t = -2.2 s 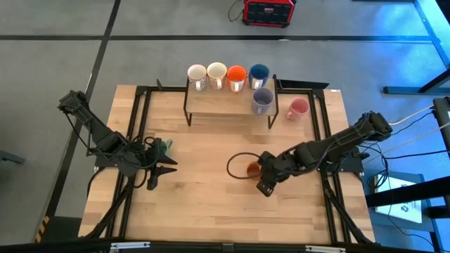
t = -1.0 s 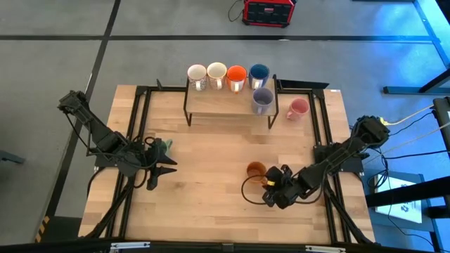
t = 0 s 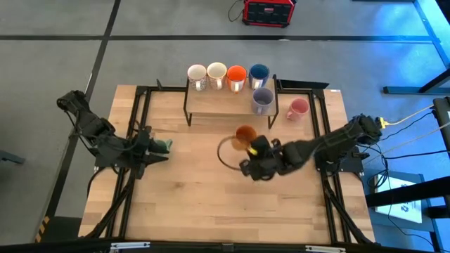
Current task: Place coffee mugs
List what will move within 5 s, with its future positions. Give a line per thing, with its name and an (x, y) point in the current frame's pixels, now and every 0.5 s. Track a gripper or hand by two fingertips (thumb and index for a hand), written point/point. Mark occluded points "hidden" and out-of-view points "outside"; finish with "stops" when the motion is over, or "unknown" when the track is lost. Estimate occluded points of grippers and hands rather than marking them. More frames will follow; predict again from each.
brownish orange mug: (245, 138) (239, 112) (241, 100) (240, 100) stops
robot's left gripper: (170, 154)/(169, 159) (169, 148)/(169, 153) (169, 148)/(169, 153) (169, 148)/(169, 153) (169, 149)/(169, 154) (169, 149)/(168, 154) (169, 150)/(168, 155) (169, 150)/(169, 155) (170, 137)/(171, 141) stops
robot's right gripper: (248, 153)/(249, 153) (242, 128)/(243, 127) (244, 114)/(245, 114) (242, 115)/(243, 114) (238, 113)/(242, 112) (233, 116)/(241, 114) (247, 132)/(255, 128) (277, 135)/(285, 134) (301, 120)/(309, 122) (305, 110)/(310, 115) (305, 108)/(309, 114)

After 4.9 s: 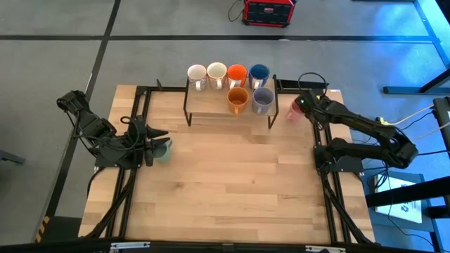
pink mug: (297, 109) (298, 112) (302, 122) (285, 137) (267, 152) (250, 164) (238, 165) stops
robot's left gripper: (169, 133)/(171, 138) (169, 133)/(171, 138) (169, 134)/(171, 138) (170, 136)/(171, 141) (171, 139)/(172, 144) (171, 141)/(171, 146) (171, 142)/(172, 147) (171, 145)/(171, 151) stops
robot's right gripper: (304, 107)/(309, 113) (305, 113)/(307, 116) (310, 122)/(311, 122) (302, 128)/(302, 128) (276, 146)/(276, 146) (253, 158)/(253, 158) (242, 161)/(243, 161) (240, 159)/(246, 155) (239, 172)/(246, 165) (237, 185)/(245, 178) (240, 181)/(248, 176)

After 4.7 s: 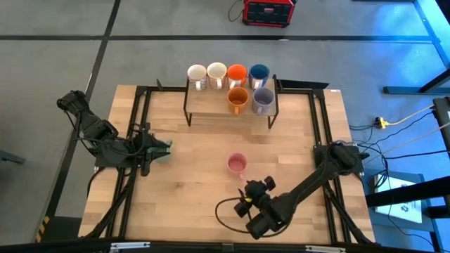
pink mug: (237, 165) (237, 165) (231, 162) (217, 132) (211, 108) (215, 99) stops
passer-by's hand: outside outside outside outside outside outside outside outside (60, 54)/(65, 49) (39, 38)/(46, 33) (6, 11)/(13, 7)
robot's left gripper: (171, 148)/(171, 153) (171, 148)/(171, 153) (171, 148)/(171, 153) (171, 148)/(171, 153) (171, 148)/(171, 153) (171, 148)/(171, 153) (171, 148)/(171, 153) (171, 148)/(171, 153) (171, 147)/(171, 152) (161, 151)/(162, 155) (160, 155)/(161, 159)
robot's right gripper: (238, 188)/(246, 181) (237, 180)/(244, 176) (235, 171)/(236, 171) (215, 148)/(216, 148) (216, 115)/(217, 115) (216, 108)/(217, 108) (218, 110)/(219, 110) (215, 111)/(222, 111) (215, 108)/(223, 107) (205, 151)/(211, 145) (206, 159)/(212, 152)

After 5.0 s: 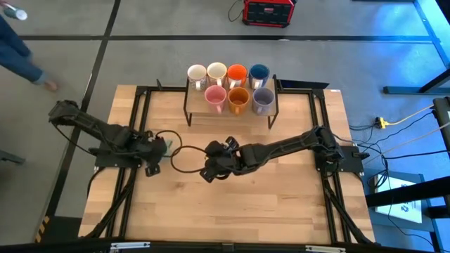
green mug: (162, 150) (167, 157) (178, 166) (194, 179) (198, 184) (198, 184) (195, 179) (190, 161) (192, 127) (195, 106) (197, 100)
robot's left gripper: (160, 155)/(161, 159) (162, 160)/(162, 161) (172, 173)/(172, 173) (181, 182)/(181, 182) (182, 184)/(182, 184) (183, 184)/(182, 184) (186, 182)/(184, 183) (178, 171)/(176, 176) (165, 149)/(164, 155) (164, 144)/(163, 150) (164, 145)/(164, 150)
robot's right gripper: (206, 159)/(212, 152) (206, 160)/(212, 153) (210, 186)/(214, 179) (210, 194)/(214, 187) (204, 189)/(208, 182) (202, 186)/(204, 180) (202, 182)/(202, 181) (199, 176)/(199, 175) (197, 138)/(198, 137) (199, 118)/(200, 117) (200, 110)/(201, 110)

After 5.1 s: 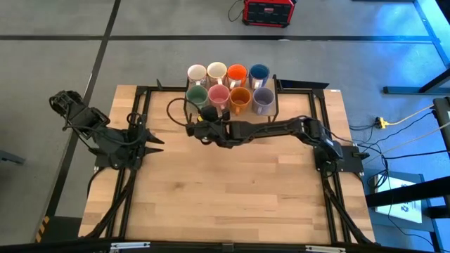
robot's left gripper: (165, 145)/(164, 150) (165, 145)/(164, 150) (165, 145)/(164, 150) (165, 145)/(164, 151) (165, 145)/(164, 151) (169, 156)/(167, 161) (177, 141)/(177, 147) (178, 138)/(177, 143) (182, 146)/(182, 151) (178, 145)/(177, 149) (176, 138)/(176, 143)
robot's right gripper: (200, 110)/(201, 109) (199, 109)/(200, 108) (197, 108)/(202, 107) (194, 108)/(201, 106) (196, 107)/(202, 104) (197, 129)/(202, 123) (222, 133)/(223, 131) (262, 131)/(262, 130) (279, 135)/(279, 135) (286, 138)/(286, 138) (285, 143)/(285, 143)

